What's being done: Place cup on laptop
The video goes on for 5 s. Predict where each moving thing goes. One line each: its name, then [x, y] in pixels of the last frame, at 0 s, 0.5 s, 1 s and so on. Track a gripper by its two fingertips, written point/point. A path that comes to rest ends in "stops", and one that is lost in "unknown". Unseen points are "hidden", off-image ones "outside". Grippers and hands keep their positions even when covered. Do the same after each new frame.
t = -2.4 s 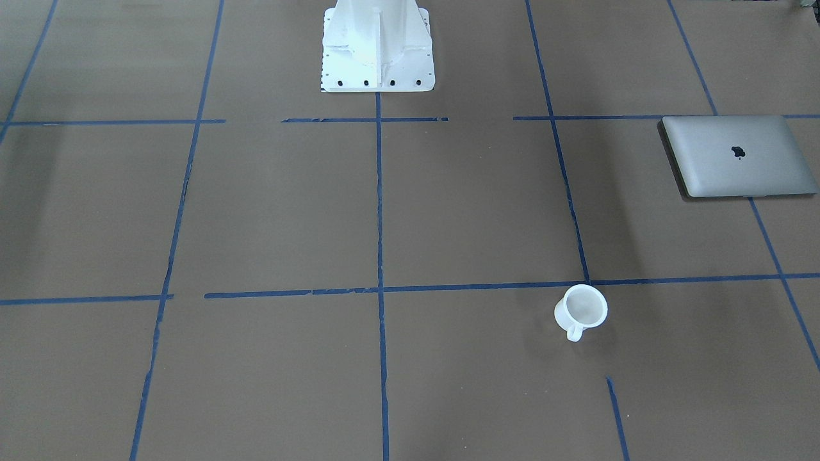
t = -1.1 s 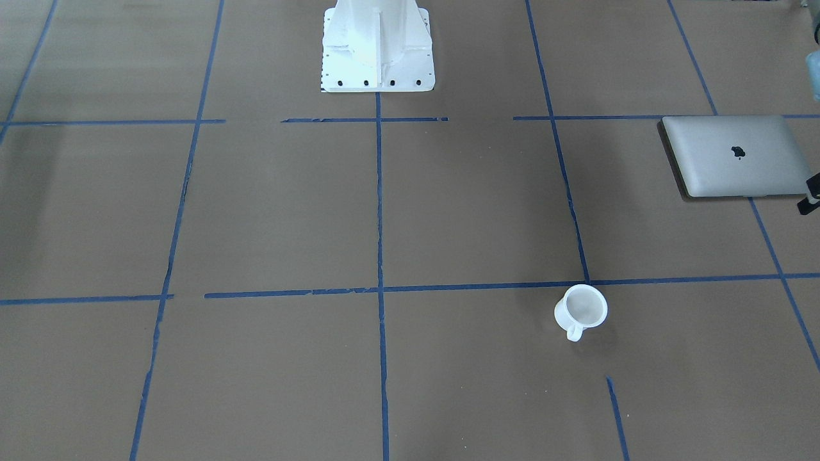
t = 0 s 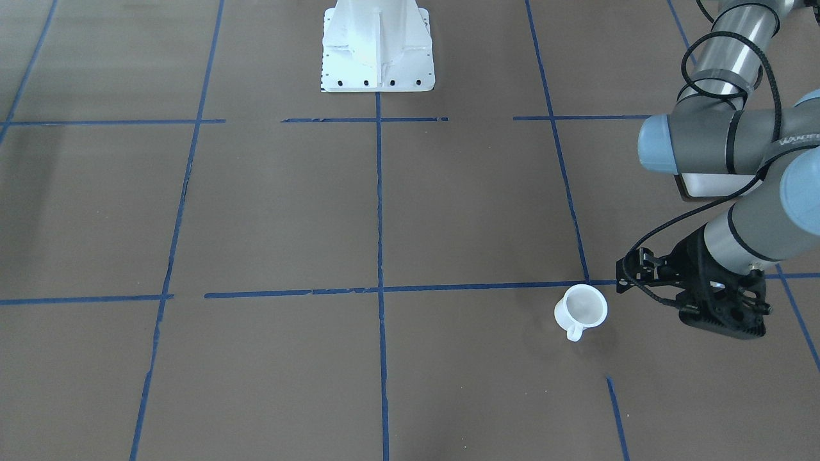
white cup with handle: [580, 311] [580, 311] [580, 311] [580, 311] [586, 309] [595, 307] [646, 265] [712, 208] [762, 163] [758, 155] [755, 147]
robot's left gripper: [676, 302]/[622, 287] [628, 327]/[577, 314] [602, 342]/[554, 330] [595, 340]/[549, 329] [581, 338]/[557, 332] [585, 343]/[577, 342] [652, 321]/[643, 321] [737, 259]/[728, 258] [771, 187]/[763, 187] [777, 166]/[770, 166] [773, 167]/[767, 168]

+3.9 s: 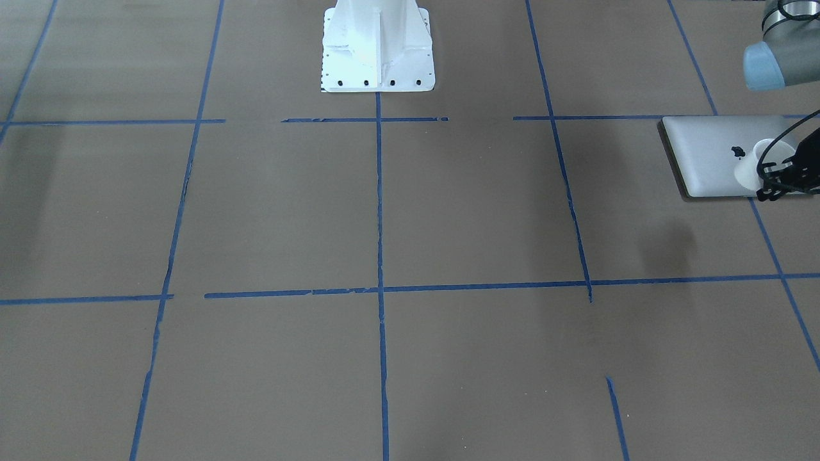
white cup with handle: [762, 165] [759, 157] [756, 149] [752, 141] stops
robot's left gripper: [767, 200]/[759, 200] [776, 166]/[769, 167] [775, 167]/[769, 168] [762, 168]/[756, 168] [765, 167]/[746, 168] [768, 164]/[733, 163] [795, 170]/[755, 166] outside outside stops

